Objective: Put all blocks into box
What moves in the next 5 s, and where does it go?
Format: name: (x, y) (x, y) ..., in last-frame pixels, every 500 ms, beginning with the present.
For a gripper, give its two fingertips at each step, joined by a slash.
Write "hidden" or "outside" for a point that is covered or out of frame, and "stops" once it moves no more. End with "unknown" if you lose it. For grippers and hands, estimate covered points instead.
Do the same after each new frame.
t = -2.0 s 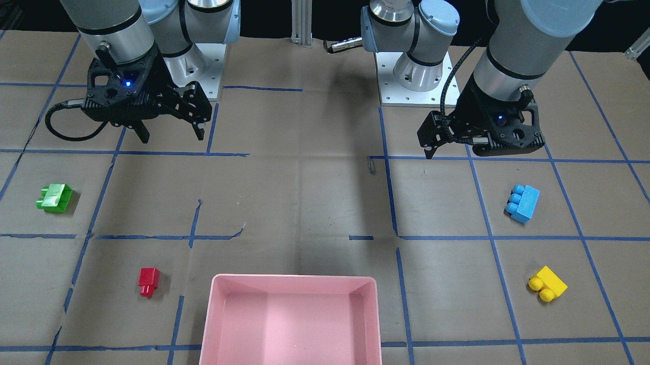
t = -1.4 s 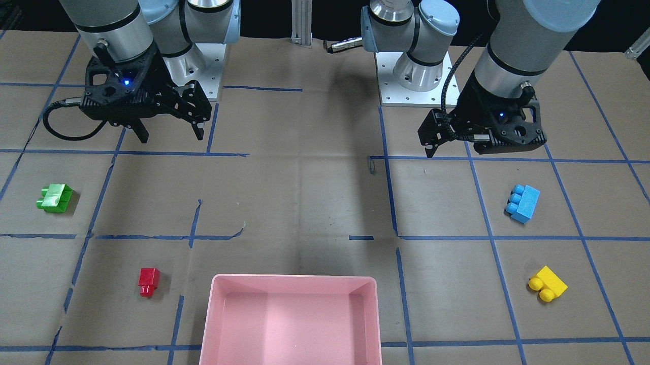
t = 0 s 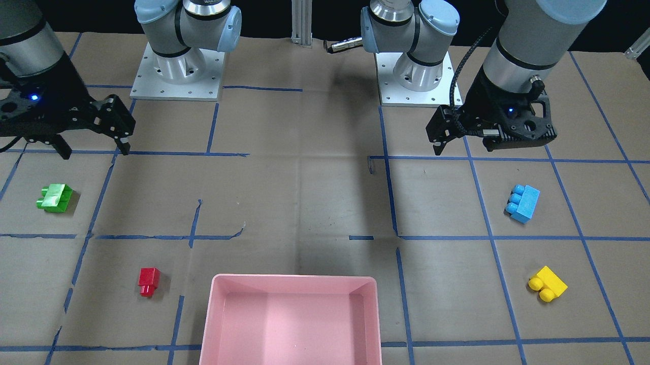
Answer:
green block: (55, 198) (55, 198) (55, 198) (55, 198) (55, 198) (55, 198) (54, 199) (54, 201) (50, 200) (46, 198) (40, 203)
robot's left gripper: (489, 151)/(442, 154) (567, 155)/(522, 156) (610, 160)/(567, 152) (593, 174)/(555, 152) (559, 189)/(529, 163) (551, 218)/(520, 195) (540, 226)/(509, 206) (534, 220)/(505, 200) (535, 214)/(506, 195) (534, 216)/(506, 198) (534, 216)/(515, 203)
robot's right gripper: (122, 153)/(68, 157) (75, 159)/(22, 162) (58, 180)/(9, 183) (45, 192)/(2, 192) (57, 197)/(19, 195) (60, 197)/(23, 194) (64, 202)/(27, 200) (67, 201)/(32, 199) (67, 200)/(34, 198) (64, 197)/(41, 196) (42, 200)/(17, 198)

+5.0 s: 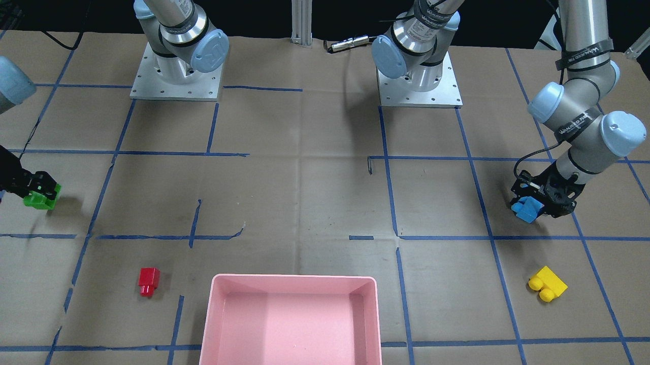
green block: (42, 197) (25, 260) (78, 298) (170, 322) (262, 346) (277, 347) (284, 344) stops
blue block: (528, 207) (571, 214) (578, 227) (565, 242) (553, 258) (475, 277) (390, 296) (349, 305) (320, 312) (322, 322) (322, 324)
robot's left gripper: (533, 216)/(514, 203) (565, 222)/(542, 209) (621, 233)/(593, 218) (616, 242)/(585, 231) (568, 270)/(536, 264) (498, 311)/(466, 309) (408, 315)/(375, 317) (356, 321)/(325, 322) (336, 327)/(305, 327) (341, 334)/(304, 333) (382, 341)/(332, 343)
robot's right gripper: (46, 198)/(21, 197) (18, 245)/outside (107, 331)/(65, 348) (244, 363)/outside (281, 340)/(247, 355) (278, 333)/(228, 355) (168, 326)/(108, 342) (133, 303)/(78, 310) (153, 282)/(105, 286) (162, 276)/(120, 275) (165, 274)/(125, 273)

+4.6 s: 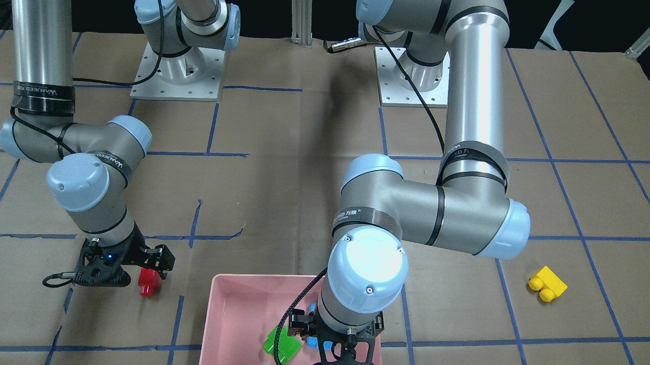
red block: (148, 282) (148, 282) (148, 282) (133, 288) (117, 293) (162, 314) (213, 337) (264, 359) hidden hidden hidden
yellow block: (547, 284) (547, 284) (547, 284) (547, 284) (547, 284) (547, 283) (546, 283) (546, 282) (555, 282) (572, 282) (589, 282)
robot's left gripper: (347, 335)/(305, 334) (404, 343)/(352, 346) (544, 338)/(495, 344) (632, 313)/(593, 324) (600, 272)/(575, 293) (584, 271)/(563, 295) (565, 277)/(546, 299) (554, 276)/(536, 299) (550, 279)/(538, 295) (574, 283)/(561, 298) (609, 283)/(590, 298)
robot's right gripper: (163, 275)/(122, 274) (166, 274)/(126, 273) (165, 276)/(130, 275) (157, 276)/(143, 276) (134, 286)/(117, 286) (147, 297)/(128, 298) (262, 331)/(244, 333) (292, 358)/(265, 361) (301, 358)/outside (275, 342)/(222, 348) (209, 285)/(151, 292)

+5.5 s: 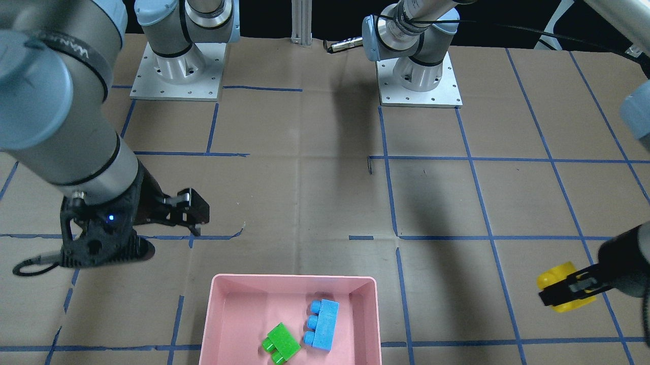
yellow block: (567, 287) (458, 310) (349, 333) hidden hidden hidden hidden hidden hidden hidden hidden
robot's left gripper: (545, 292)/(516, 301) (426, 311)/(394, 314) (361, 329)/(331, 328) (355, 357)/(312, 354) (381, 343)/(330, 341) (441, 281)/(384, 283) (475, 195)/(424, 195) (472, 170)/(426, 168) (469, 169)/(422, 167) stops
robot's right gripper: (193, 205)/(136, 211) (190, 127)/(137, 131) (197, 105)/(149, 108) (194, 109)/(145, 110) (194, 111)/(146, 110) stops

